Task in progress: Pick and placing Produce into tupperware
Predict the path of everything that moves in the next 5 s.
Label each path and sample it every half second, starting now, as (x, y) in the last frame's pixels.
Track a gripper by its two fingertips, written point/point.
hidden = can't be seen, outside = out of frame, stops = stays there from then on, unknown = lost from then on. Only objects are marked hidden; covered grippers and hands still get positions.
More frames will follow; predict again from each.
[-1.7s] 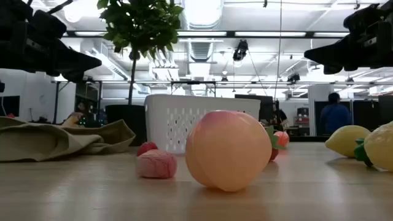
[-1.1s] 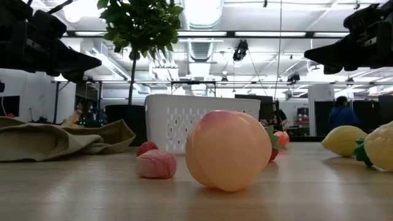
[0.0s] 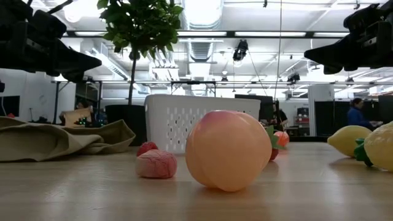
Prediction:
robot's left gripper: (97, 65)/(97, 65) (97, 65)/(97, 65) (97, 65)/(97, 65) (97, 65)/(97, 65) (100, 54)/(100, 54) (109, 44)/(108, 43) (107, 18)/(107, 15) (104, 13)/(104, 9) outside stops
robot's right gripper: (304, 55)/(304, 55) (304, 55)/(304, 55) (304, 55)/(304, 55) (304, 54)/(304, 54) (304, 47)/(304, 47) (285, 19)/(283, 28) (253, 47)/(261, 51) (261, 78)/(277, 78) (264, 108)/(287, 105) (267, 129)/(290, 129) (274, 145)/(297, 146)

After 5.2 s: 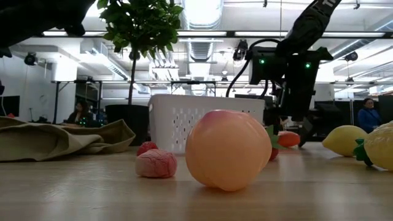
red-orange tomato: (287, 139) (289, 139) (284, 138) (281, 126) (247, 78) (240, 83) (234, 89) (230, 92) hidden hidden hidden
robot's left gripper: outside outside outside outside (98, 0)/outside (99, 2)/outside (100, 5)/(96, 1) (100, 5)/(96, 1) (100, 5)/(96, 2) (100, 6)/(96, 3) (101, 9)/(98, 6)
robot's right gripper: (274, 145)/(296, 146) (276, 145)/(292, 146) (274, 145)/(287, 145) (269, 130)/(282, 132) (233, 76)/(243, 84) (200, 67)/(211, 74) (210, 89)/(222, 91) (215, 114)/(228, 115) (215, 118)/(231, 118) (212, 83)/(232, 85) (285, 30)/(302, 37)

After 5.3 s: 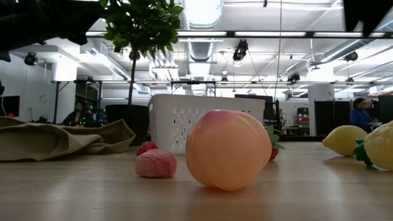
thin yellow vegetable: hidden hidden hidden hidden hidden hidden hidden hidden (302, 68) (237, 71) hidden
robot's left gripper: (103, 12)/(100, 8) (104, 13)/(101, 10) (106, 16)/(103, 12) (106, 16)/(103, 13) (106, 16)/(103, 13) (106, 17)/(103, 13) (106, 17)/(103, 14) (106, 17)/(103, 14) (106, 17)/(103, 14) (106, 18)/(103, 15) (106, 21)/(104, 17)
robot's right gripper: (351, 34)/(366, 38) outside outside outside outside outside outside outside (309, 67)/(309, 67) (240, 78)/(240, 78) (228, 104)/(228, 104)

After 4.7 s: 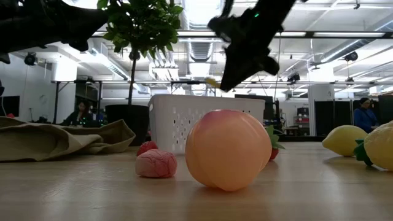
yellow lemon: (348, 141) (348, 141) (348, 141) (348, 141) (348, 141) (348, 141) (348, 141) (348, 141) (348, 141) (346, 141) (340, 134)
robot's left gripper: (106, 19)/(103, 16) (106, 21)/(104, 18) (107, 23)/(104, 20) (107, 24)/(104, 20) (107, 26)/(105, 22) stops
robot's right gripper: (223, 91)/(223, 91) (227, 105)/(227, 105) (229, 105)/(232, 105) (226, 89)/(234, 89) (278, 48)/(278, 57) (336, 73)/(320, 76) (368, 133)/(342, 125) (350, 153)/(330, 143) (355, 160)/(335, 151) (348, 157)/(337, 152) (341, 150)/(333, 146)

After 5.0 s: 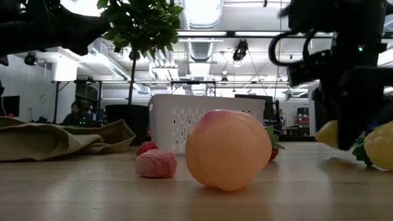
yellow lemon: (340, 134) (276, 51) (229, 73) hidden hidden hidden hidden hidden hidden hidden hidden
robot's right gripper: (341, 150)/(333, 146) (263, 55)/(263, 67) (212, 75)/(219, 83) (195, 110)/(204, 112) (199, 131)/(210, 127) (197, 70)/(211, 75) (239, 22)/(248, 40) (254, 105)/(264, 106) (257, 155)/(268, 144) (253, 162)/(263, 152) (258, 157)/(263, 152)

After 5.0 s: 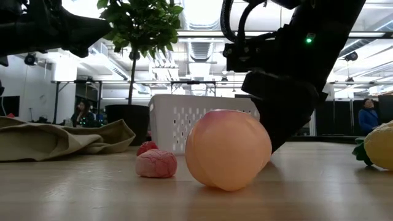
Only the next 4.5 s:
red strawberry with green leaves: hidden hidden (164, 149) (164, 149) (163, 149) (162, 148) (164, 141) (177, 108) (190, 75) (200, 49)
robot's right gripper: (258, 157)/(263, 152) (251, 87)/(251, 87) (243, 75)/(246, 77) (187, 74)/(206, 89) (150, 130)/(175, 133) (152, 139)/(177, 138) (156, 160)/(177, 155) (163, 155)/(173, 153) (159, 95)/(170, 96) (201, 70)/(207, 67)

